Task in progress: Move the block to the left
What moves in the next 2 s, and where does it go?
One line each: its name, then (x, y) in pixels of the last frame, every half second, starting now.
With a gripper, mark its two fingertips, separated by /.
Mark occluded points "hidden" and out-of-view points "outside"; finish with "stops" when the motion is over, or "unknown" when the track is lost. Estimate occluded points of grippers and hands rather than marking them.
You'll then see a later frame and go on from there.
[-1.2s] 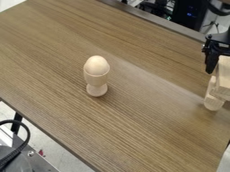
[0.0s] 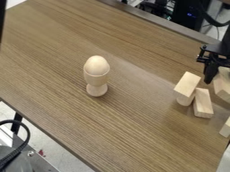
rectangular wooden block: (224, 84) (183, 68) (158, 61) (151, 61) (150, 64)
black robot gripper: (207, 83)/(229, 89) (168, 71)/(193, 71) (148, 63)/(168, 64) (143, 62)/(162, 65) (139, 64)/(161, 67)

